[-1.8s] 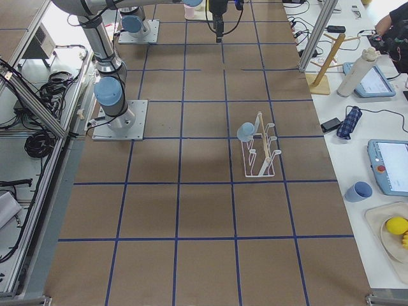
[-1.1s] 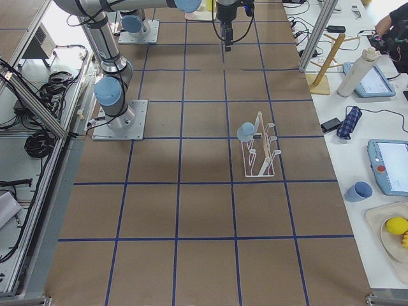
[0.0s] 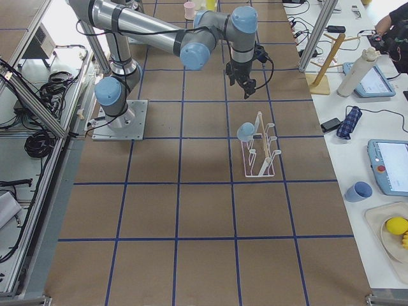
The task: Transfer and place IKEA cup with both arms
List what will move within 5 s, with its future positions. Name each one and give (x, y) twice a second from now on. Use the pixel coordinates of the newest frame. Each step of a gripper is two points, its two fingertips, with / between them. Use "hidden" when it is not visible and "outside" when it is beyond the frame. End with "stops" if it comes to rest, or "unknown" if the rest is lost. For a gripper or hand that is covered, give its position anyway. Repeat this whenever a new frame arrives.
light blue cup: (245, 132) (245, 132) (245, 132) (245, 132) (245, 132) (245, 132) (245, 129) (245, 124) (244, 118) (231, 92) (222, 74)
robot's right gripper: (232, 82)/(245, 94) (238, 105)/(251, 118) (240, 116)/(253, 129) (242, 120)/(255, 133) (243, 121)/(256, 134) (243, 123)/(255, 135) (245, 124)/(254, 134) (247, 121)/(256, 131) (243, 109)/(252, 118) (232, 85)/(241, 96) (217, 52)/(222, 66)

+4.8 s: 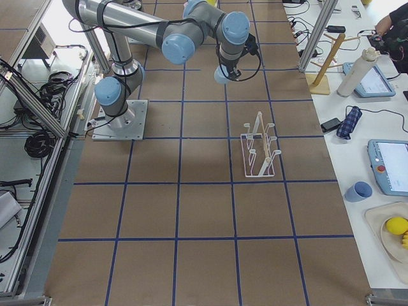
robot's left gripper: outside outside (206, 13)/(214, 1) (198, 19)/(207, 4) (198, 20)/(207, 4) (198, 21)/(207, 4) (199, 19)/(207, 2) (199, 18)/(206, 4) (199, 17)/(201, 11) (200, 14)/(200, 13) (200, 13)/(200, 13)
robot's right gripper: (222, 63)/(229, 76) (212, 34)/(214, 49) (211, 16)/(209, 31) (214, 7)/(211, 22) (213, 2)/(209, 17) (210, 3)/(206, 17) (209, 2)/(205, 16) (209, 2)/(205, 16) (209, 2)/(205, 16) (209, 2)/(205, 16) (214, 1)/(209, 21)

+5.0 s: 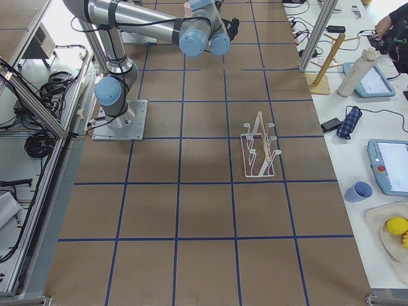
light blue cup: hidden hidden (207, 17) (207, 13) (208, 8) hidden hidden hidden hidden (212, 12) (212, 12)
robot's left gripper: (200, 13)/(200, 13) (205, 15)/(205, 14) (205, 21)/(205, 21) (206, 15)/(206, 15) (210, 7)/(210, 7) (213, 5)/(213, 6) (212, 8)/(212, 8) (212, 10)/(212, 10) (212, 11)/(212, 11) (213, 9)/(211, 12) outside/(217, 2)
robot's right gripper: (214, 1)/(208, 21) (232, 12)/(226, 31) (227, 22)/(222, 41) (219, 44)/(216, 63) (212, 57)/(212, 74) (205, 43)/(205, 57) (196, 37)/(195, 50) (208, 40)/(208, 53) (226, 37)/(226, 50) (228, 37)/(230, 49) (224, 36)/(226, 49)

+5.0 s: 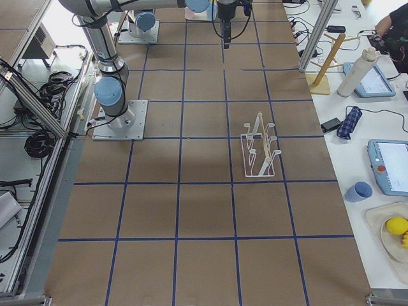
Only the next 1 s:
robot's left gripper: outside/(217, 3) outside outside

